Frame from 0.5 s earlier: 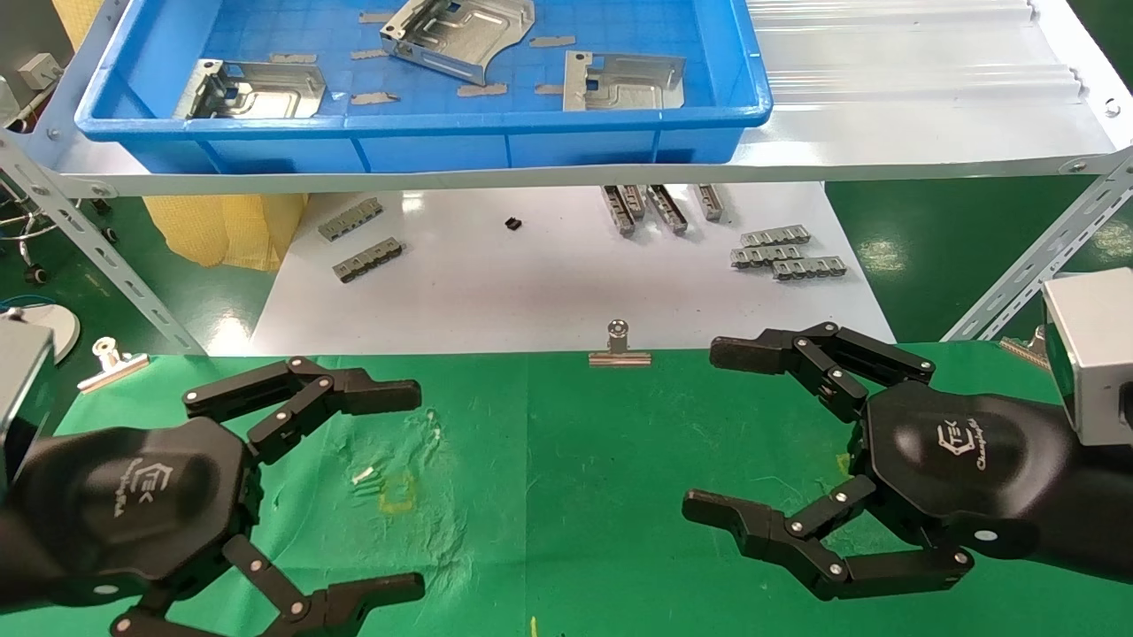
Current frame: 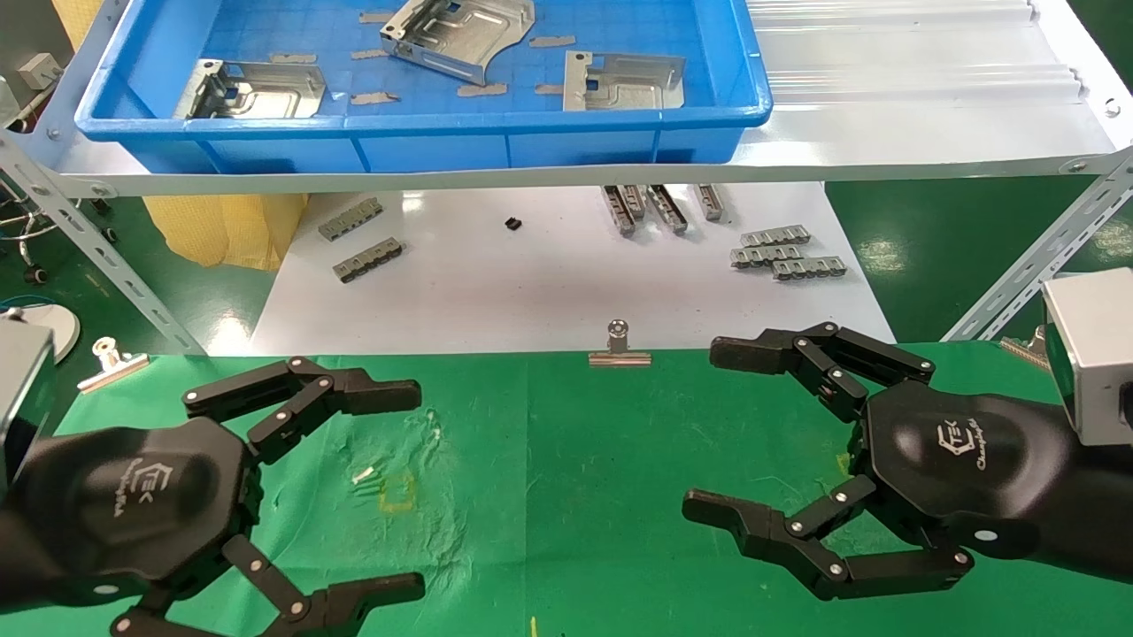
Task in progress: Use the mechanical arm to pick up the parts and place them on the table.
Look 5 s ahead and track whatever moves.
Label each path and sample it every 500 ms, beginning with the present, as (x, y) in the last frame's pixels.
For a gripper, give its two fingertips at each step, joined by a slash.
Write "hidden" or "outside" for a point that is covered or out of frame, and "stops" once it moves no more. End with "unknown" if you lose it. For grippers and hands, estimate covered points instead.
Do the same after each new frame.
stamped metal plate with curved notch: (459, 28) (459, 28) (459, 28) (459, 28) (459, 28) (459, 28) (459, 28) (459, 28) (460, 28) (474, 23) (505, 10)
robot's left gripper: (419, 562)/(415, 404) (419, 562)/(415, 404) (419, 562)/(415, 404) (419, 562)/(415, 404) (437, 478)/(426, 334) (468, 85)/(418, 7) outside (457, 5)/outside (452, 9)/outside outside outside
robot's right gripper: (696, 497)/(711, 344) (691, 488)/(705, 349) (676, 456)/(687, 368) (671, 423)/(674, 394) (671, 412)/(672, 404) (671, 412)/(672, 404) (671, 412)/(672, 404) (671, 415)/(673, 401) (672, 440)/(680, 380) (683, 475)/(697, 356) (695, 495)/(709, 345)

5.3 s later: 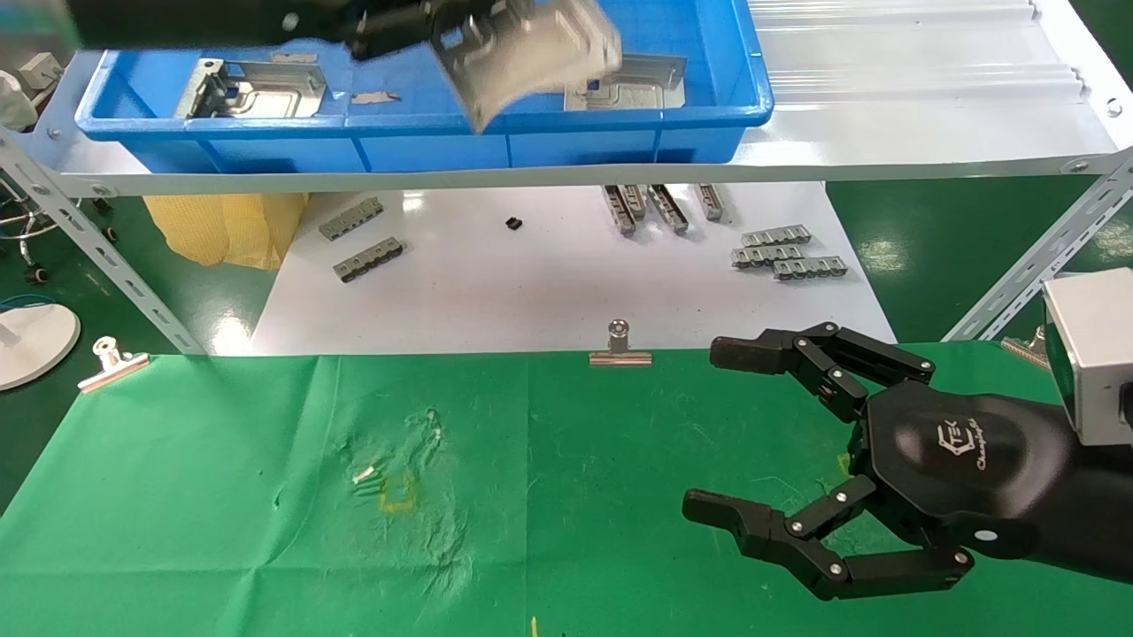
stamped metal plate with curved notch: (526, 48) (471, 250) (412, 440) (402, 478) stops
robot's left gripper: outside (465, 208)/(464, 192) (417, 404)/(419, 391) (410, 432)/(412, 419) (422, 458)/(423, 431) (423, 473)/(420, 415) (434, 461)/(424, 382) (439, 447)/(423, 358) (432, 461)/(416, 354) (421, 541)/(414, 393) (417, 579)/(415, 412)

